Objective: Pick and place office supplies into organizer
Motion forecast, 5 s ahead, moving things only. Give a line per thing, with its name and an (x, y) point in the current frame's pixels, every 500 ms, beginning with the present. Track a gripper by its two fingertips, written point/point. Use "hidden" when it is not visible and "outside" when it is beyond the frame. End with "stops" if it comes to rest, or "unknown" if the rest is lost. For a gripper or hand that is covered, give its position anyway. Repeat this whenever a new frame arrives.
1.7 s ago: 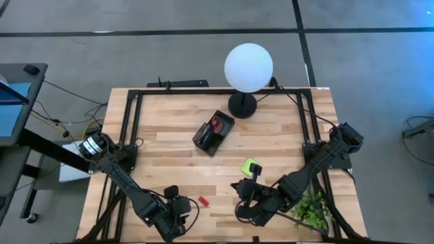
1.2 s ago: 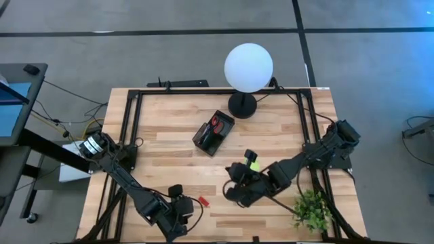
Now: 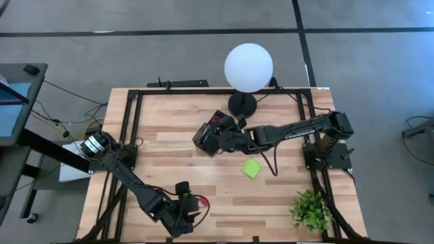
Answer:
robot's left gripper: (199, 201)/(200, 213) (198, 201)/(200, 212) (181, 212)/(182, 223) (172, 215)/(171, 227) (180, 210)/(174, 220) (180, 210)/(175, 220) (182, 206)/(176, 215) (182, 207)/(178, 213) (182, 205)/(181, 207) (179, 196)/(177, 204) (177, 198)/(175, 206)
robot's right gripper: (213, 125)/(213, 125) (211, 135)/(211, 135) (225, 157)/(225, 157) (227, 167)/(227, 167) (226, 165)/(226, 165) stops

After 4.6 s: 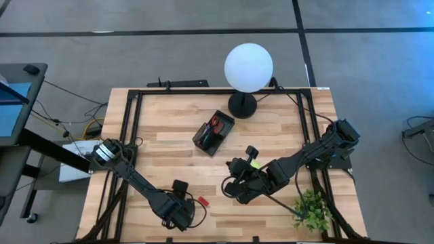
robot's left gripper: (179, 197)/(177, 205) (180, 198)/(178, 206) (170, 199)/(170, 207) (172, 197)/(172, 206) (170, 197)/(169, 205) (172, 196)/(172, 204) (175, 199)/(174, 203) (181, 179)/(181, 181) (211, 143)/(211, 145) (209, 137)/(210, 140) (209, 133)/(209, 138)
robot's right gripper: (226, 163)/(226, 163) (227, 163)/(227, 163) (227, 163)/(227, 163) (227, 163)/(227, 163) (227, 163)/(227, 163) (227, 163)/(227, 163) (227, 163)/(227, 163) (236, 159)/(236, 159) (253, 162)/(253, 162) (261, 161)/(261, 161) (260, 162)/(260, 162)

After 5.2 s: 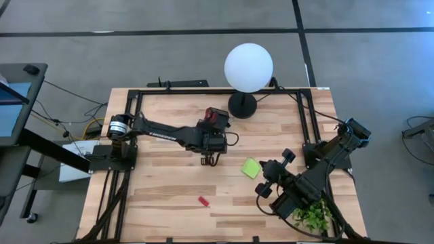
black mesh desk organizer: (212, 129) (207, 127) (201, 127) stops
robot's left gripper: (210, 138)/(210, 144) (199, 135)/(200, 138) (185, 136)/(185, 138) (182, 143)/(182, 145) (179, 148)/(180, 150) (167, 132)/(168, 133) (177, 137)/(177, 139) (184, 159)/(183, 161) (183, 153)/(183, 155) (181, 165)/(180, 167) (179, 164)/(179, 165)
robot's right gripper: (260, 162)/(260, 162) (259, 164)/(259, 164) (259, 165)/(259, 165) (249, 165)/(249, 165) (243, 141)/(243, 141) (241, 132)/(241, 132) (232, 134)/(232, 134) (233, 135)/(233, 135) (236, 130)/(236, 130) (235, 135)/(235, 129) (232, 134)/(231, 125)

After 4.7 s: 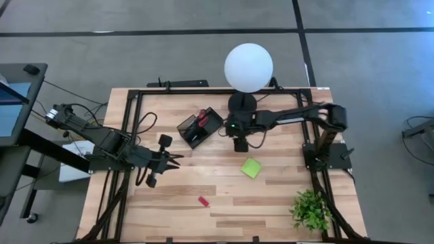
robot's right gripper: (233, 138)/(233, 129) (233, 129)/(231, 120) (231, 128)/(226, 121) (226, 128)/(221, 121) (223, 124)/(218, 117) (231, 124)/(227, 116) (232, 126)/(227, 120) (230, 130)/(224, 125) stops

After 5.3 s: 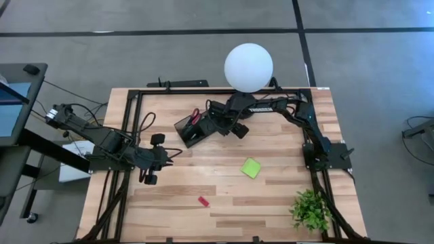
robot's right gripper: (231, 129)/(225, 123) (232, 126)/(226, 120) (232, 125)/(227, 118) (230, 125)/(228, 122) (232, 143)/(230, 141) (233, 152)/(231, 150) (231, 151)/(229, 149) (228, 151)/(226, 149) (234, 151)/(233, 148) (230, 147)/(229, 143) (237, 151)/(230, 143)

